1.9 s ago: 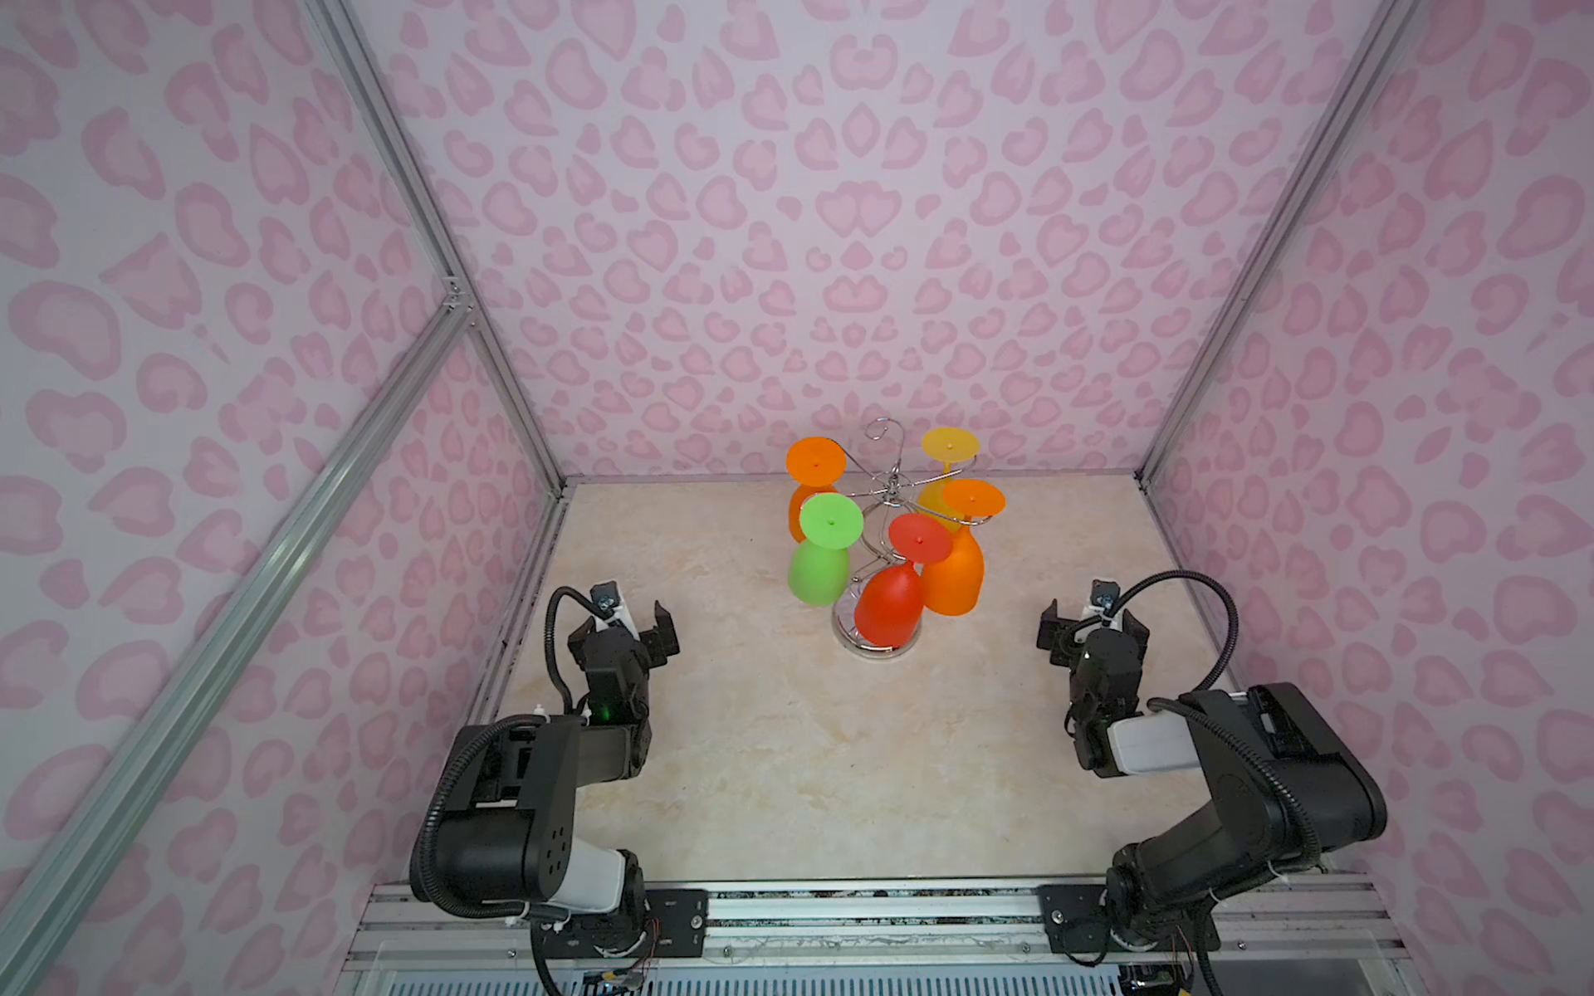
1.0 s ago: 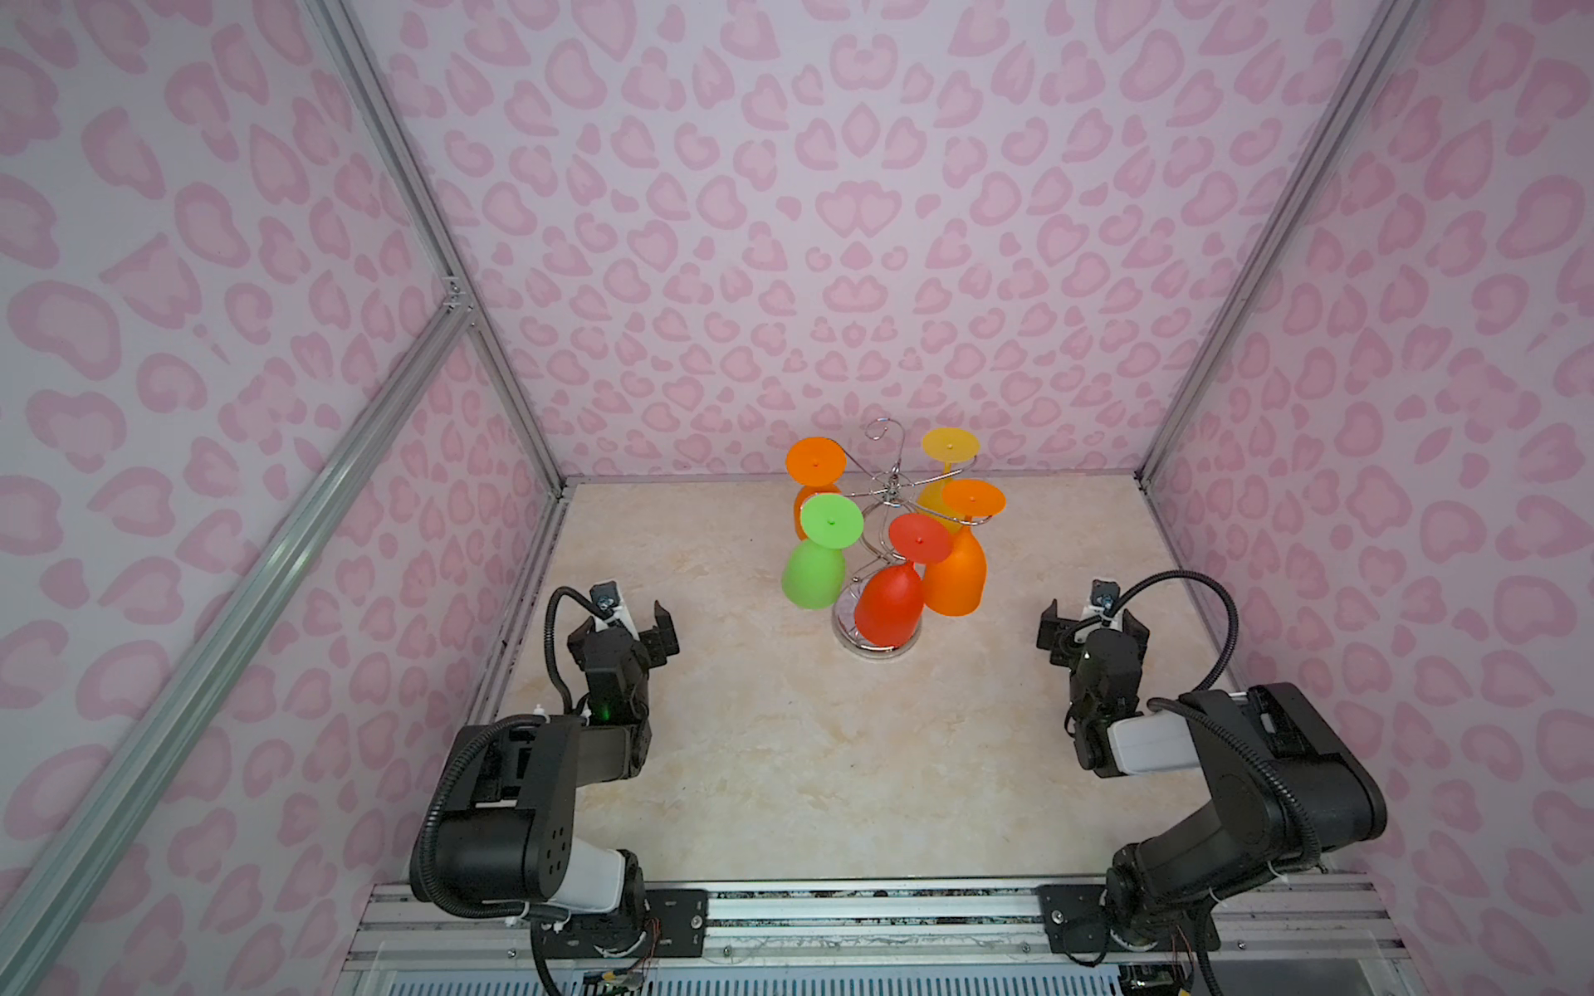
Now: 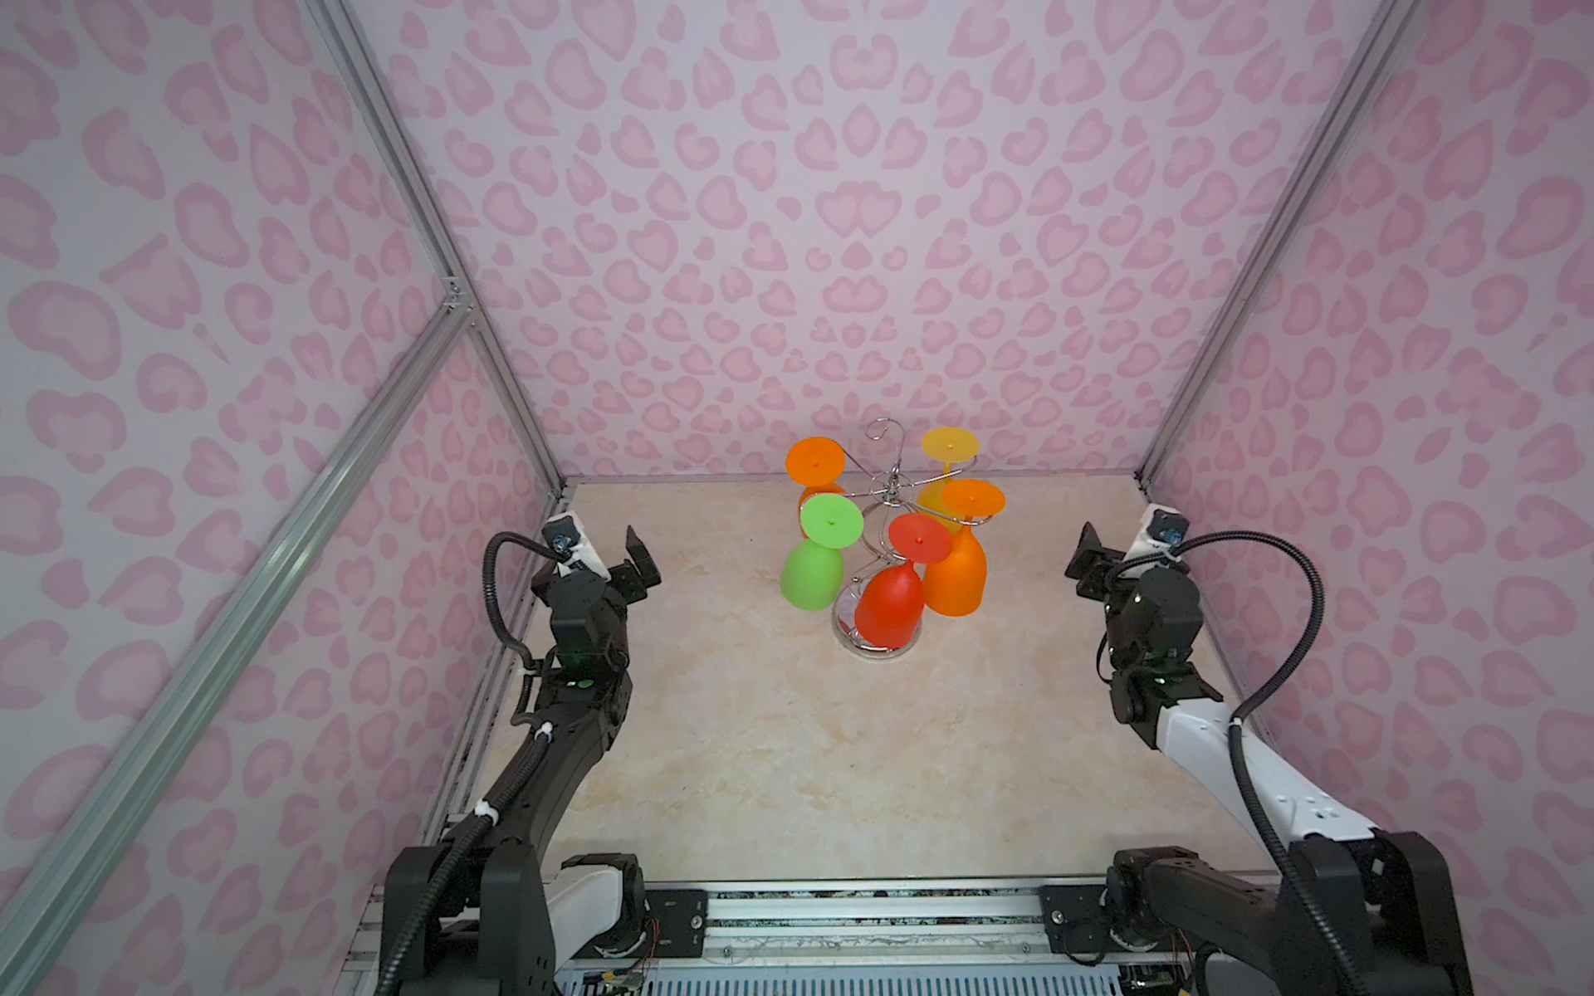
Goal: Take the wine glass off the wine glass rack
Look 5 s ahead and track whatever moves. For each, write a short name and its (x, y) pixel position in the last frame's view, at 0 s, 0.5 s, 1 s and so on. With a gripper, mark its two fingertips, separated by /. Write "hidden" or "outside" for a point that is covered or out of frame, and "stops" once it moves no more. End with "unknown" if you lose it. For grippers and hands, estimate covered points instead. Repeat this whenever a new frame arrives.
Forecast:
robot's left gripper: (564, 552)/(631, 530) (611, 542)/(670, 521) (622, 545)/(680, 526) (626, 549)/(682, 530) stops
robot's right gripper: (1089, 526)/(1149, 540) (1064, 433)/(1090, 455) (984, 419)/(1000, 439) (960, 425)/(976, 442) (958, 431)/(969, 442) (961, 433)/(966, 439) (968, 430)/(969, 431) (969, 426)/(970, 427) (977, 420)/(977, 421) (993, 419)/(993, 420) (979, 425)/(979, 425)

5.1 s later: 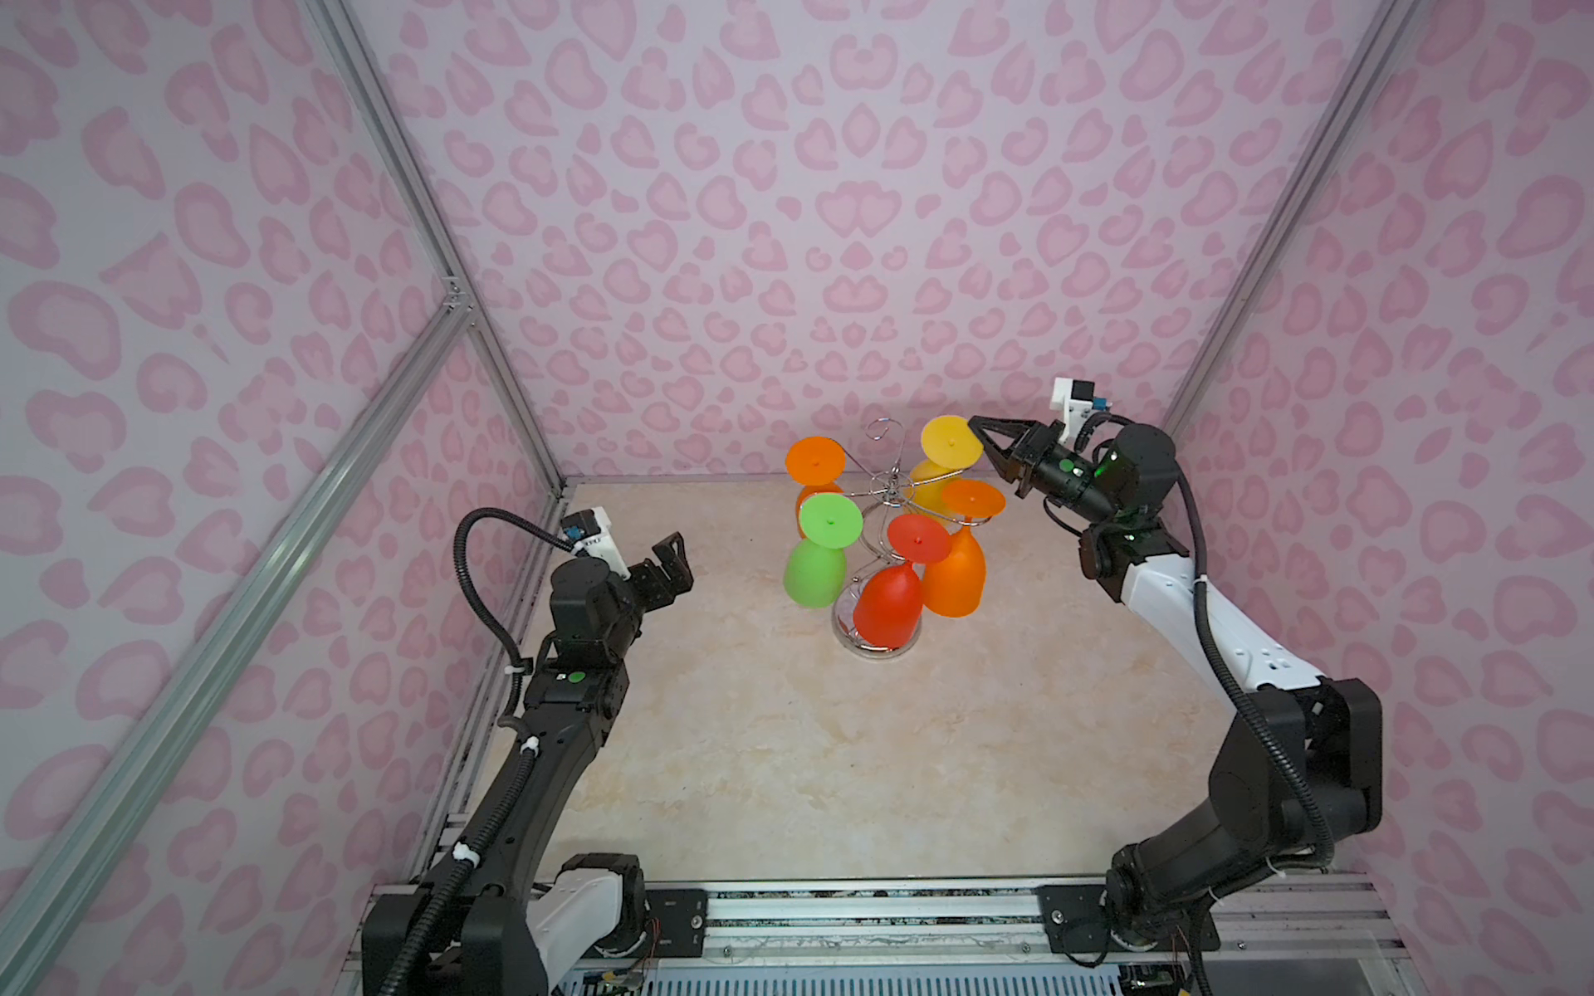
yellow wine glass: (939, 468) (924, 451) (979, 436) (1076, 398) (1038, 371) (950, 393) (890, 421) (868, 432) (863, 441) (866, 453) (889, 560)
robot's left gripper: (621, 557)/(679, 537) (623, 556)/(680, 535) (626, 552)/(683, 533) (639, 516)/(695, 513) (722, 436)/(747, 462) (794, 417)/(805, 450) (816, 424)/(821, 459) (822, 441)/(822, 465) (818, 469)/(818, 472) (814, 482)/(814, 486) (858, 583)/(859, 587)
robot's right gripper: (972, 420)/(972, 421) (953, 399)/(952, 400) (1017, 388)/(1017, 389) (1145, 362)/(1144, 363) (1159, 340)/(1158, 340) (1036, 366)/(1035, 366) (988, 388)/(986, 388) (973, 387)/(972, 388) (967, 383)/(960, 384) (1040, 370)/(1023, 372) (1106, 464)/(1138, 478)

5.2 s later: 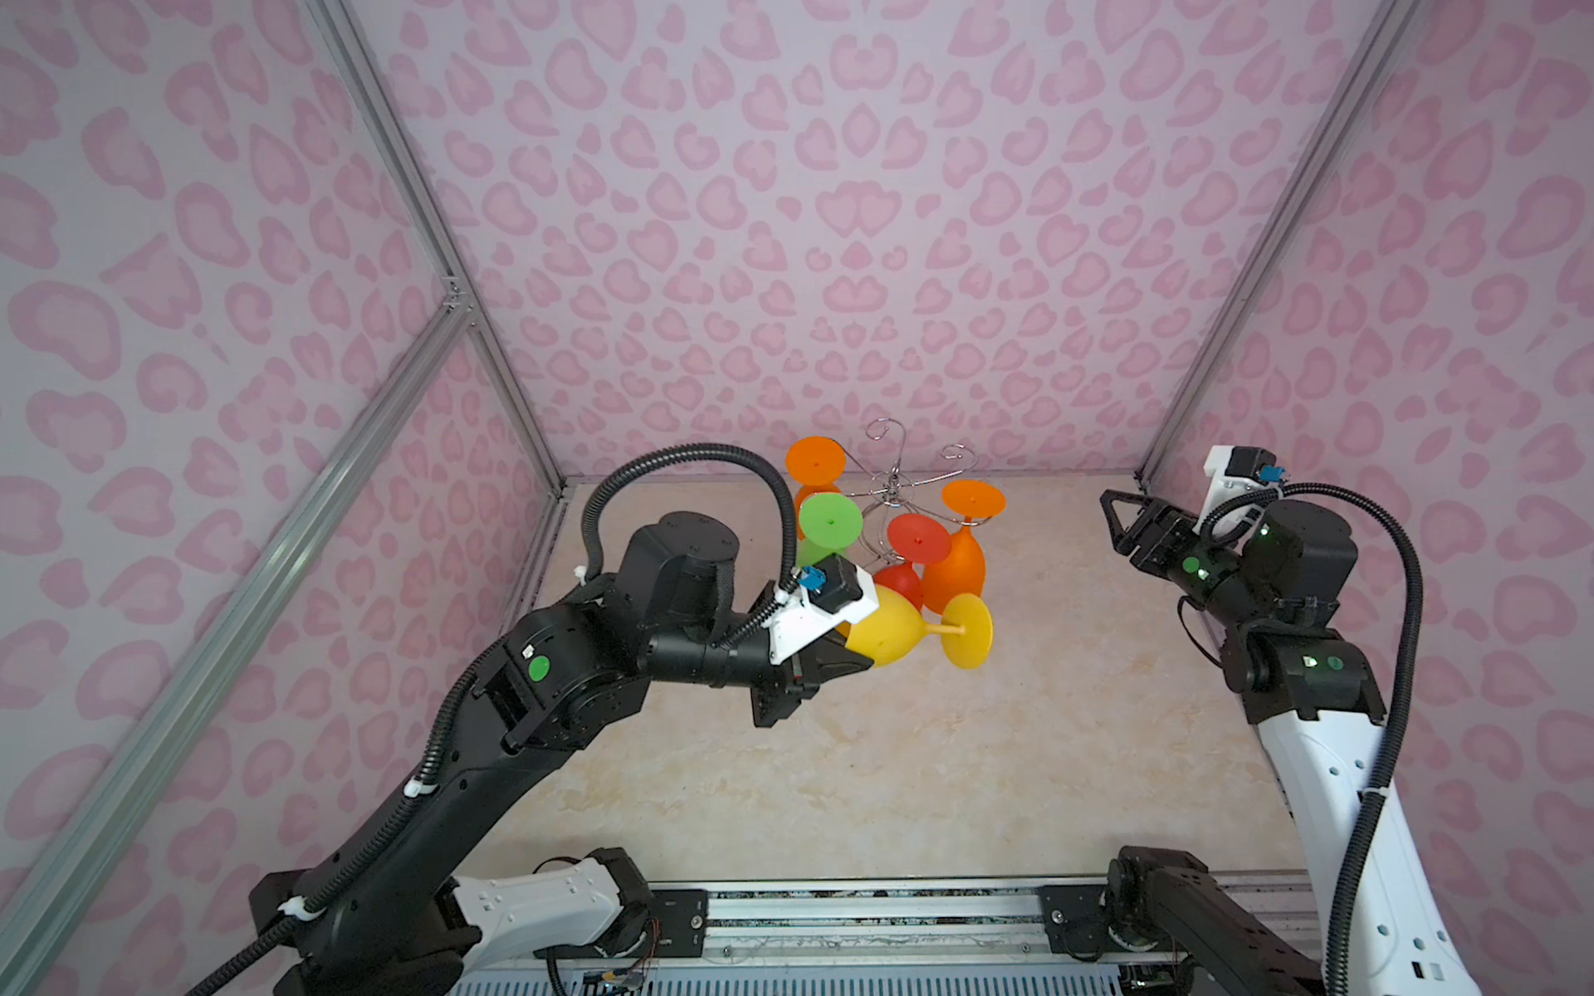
yellow wine glass: (904, 627) (888, 686) (877, 712) stops
robot's left gripper: (870, 659)/(870, 663) (881, 715)/(881, 719) (891, 735)/(892, 738) (891, 736)/(893, 739) (888, 711)/(900, 742) (872, 672)/(888, 710) (822, 601)/(853, 641) (667, 526)/(739, 545) (671, 516)/(742, 532) stops
robot's right gripper: (1104, 495)/(1138, 508) (1095, 519)/(1126, 534) (1091, 522)/(1120, 536) (1089, 525)/(1118, 539) (1086, 529)/(1114, 543) (1088, 520)/(1113, 534) (1021, 498)/(1035, 511) (986, 488)/(1000, 501) (983, 483)/(990, 490) (992, 477)/(993, 477) (1006, 476)/(1006, 477)

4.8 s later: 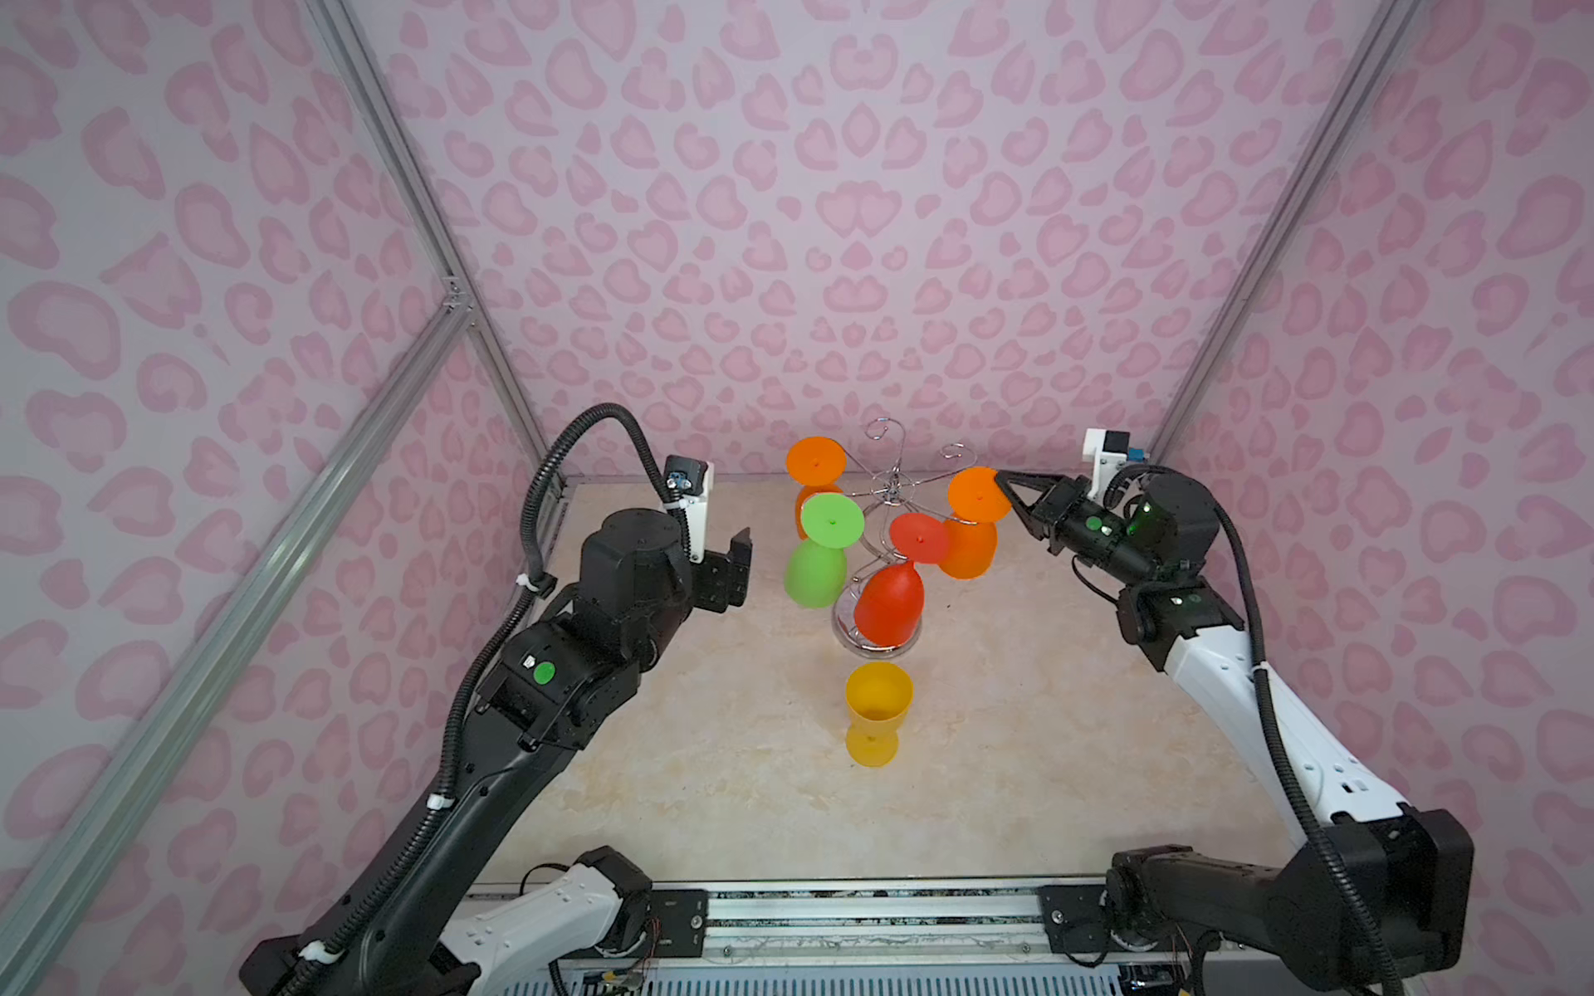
orange wine glass: (971, 525) (974, 528) (959, 535) (952, 527) (955, 520) (960, 507) (990, 505) (1062, 503) (1114, 431) (998, 421) (926, 439)
robot's left gripper: (676, 515)/(746, 532) (687, 517)/(755, 535) (692, 523)/(758, 542) (692, 531)/(758, 550) (690, 534)/(759, 554) (687, 535)/(758, 556) (686, 535)/(757, 556) (685, 535)/(756, 555) (724, 514)/(782, 536) (826, 467)/(847, 504) (849, 444)/(857, 477)
robot's right gripper: (999, 475)/(1000, 475) (1012, 478)/(1012, 478) (995, 484)/(995, 485) (970, 471)/(970, 472) (971, 467)/(972, 468) (973, 453)/(973, 453) (979, 452)/(979, 453) (1065, 450)/(1065, 450) (1180, 400)/(1180, 401) (1073, 401)/(1072, 400) (1030, 419)/(1028, 419)

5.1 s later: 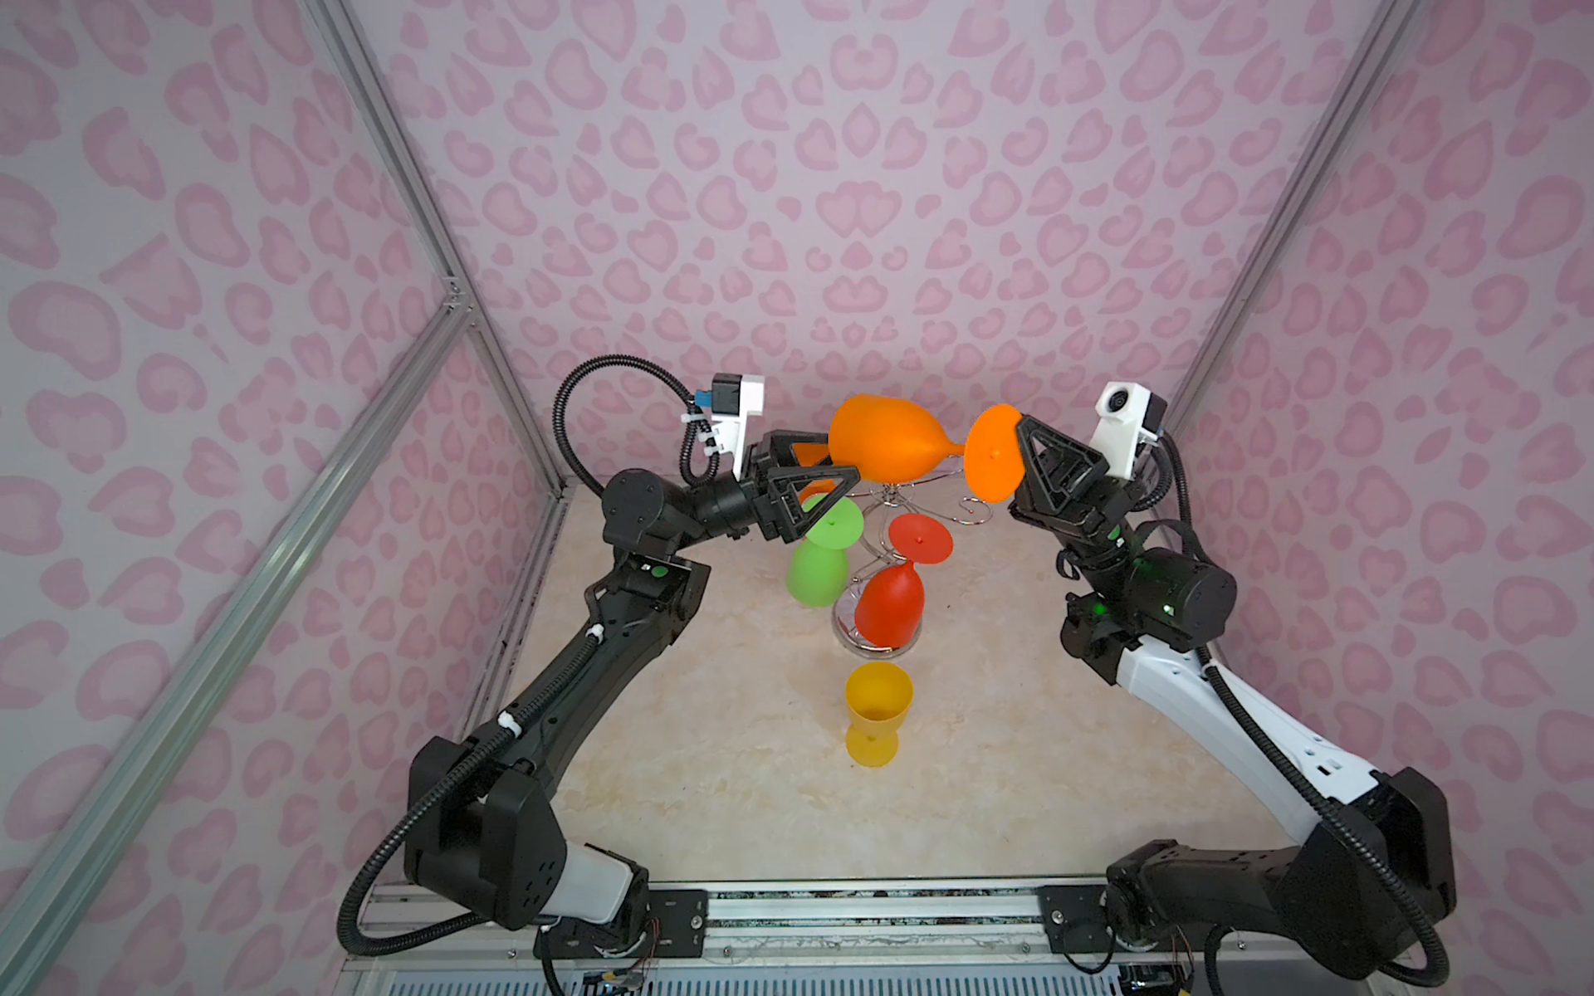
orange wine glass: (917, 443) (902, 447) (869, 461) (832, 478) (725, 599) (728, 682) (742, 712) (755, 710) stops
robot's left gripper: (851, 442)/(857, 474) (852, 454)/(852, 467) (849, 479)/(849, 482) (798, 517)/(799, 520) (713, 628)/(716, 630) (733, 701)/(736, 702) (752, 726)/(754, 728) (771, 717)/(774, 718) (773, 722)/(778, 724) (769, 708)/(797, 723) (753, 660)/(800, 684)
robot's right gripper: (1023, 421)/(1021, 420) (1008, 416)/(1007, 415) (1015, 413)/(994, 416) (1079, 461)/(1102, 466) (1104, 496)/(1132, 506) (1103, 497)/(1130, 508) (1093, 512)/(1119, 523) (1095, 517)/(1121, 528) (1091, 518)/(1116, 530) (1093, 522)/(1118, 533) (1082, 518)/(1100, 531)

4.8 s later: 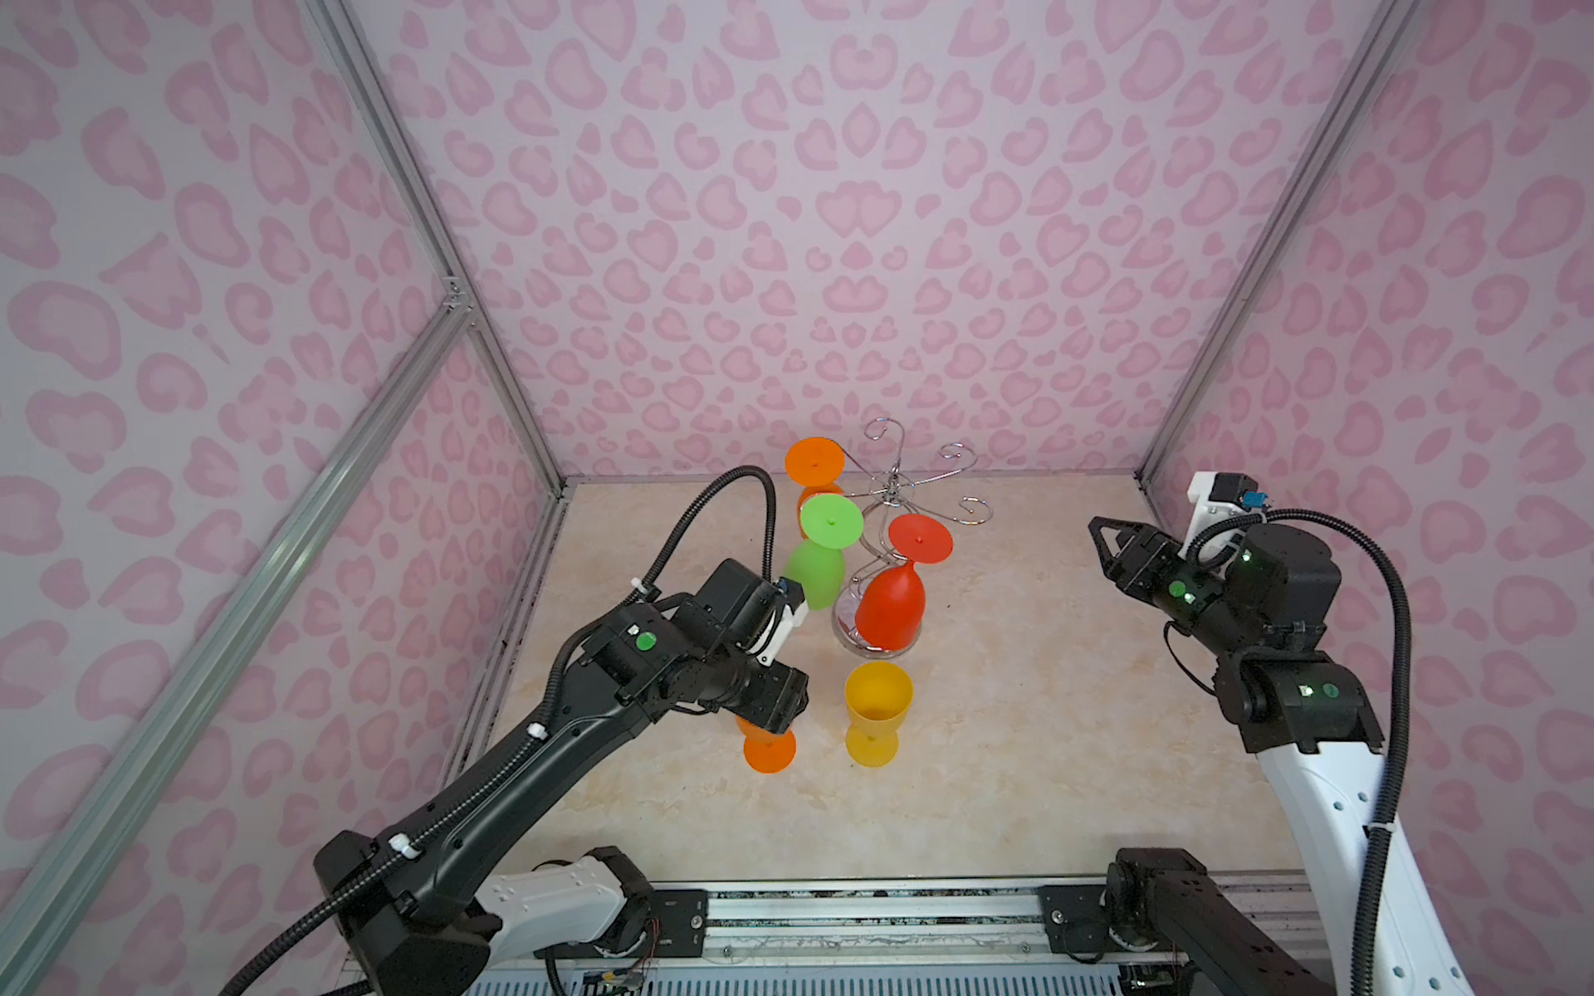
red wine glass: (899, 588) (899, 588) (899, 588) (899, 588) (892, 585) (917, 565) (924, 556) (929, 555) (909, 573) stops
robot's left gripper: (761, 682)/(805, 705) (722, 614)/(784, 642) (671, 545)/(753, 557) (666, 549)/(746, 558) (665, 552)/(744, 560) (665, 555)/(743, 562) (661, 555)/(739, 561) (661, 555)/(740, 560) (660, 555)/(738, 561) (658, 561)/(736, 566) (656, 568)/(734, 573)
robot's right gripper: (1093, 522)/(1117, 534) (1018, 523)/(1030, 532) (949, 532)/(962, 540) (933, 524)/(945, 532) (933, 528)/(937, 531) (942, 518)/(943, 518) (959, 510)/(959, 511) (967, 508)/(967, 508) (942, 525)/(942, 526) (932, 508)/(932, 508) (936, 508)/(936, 508)

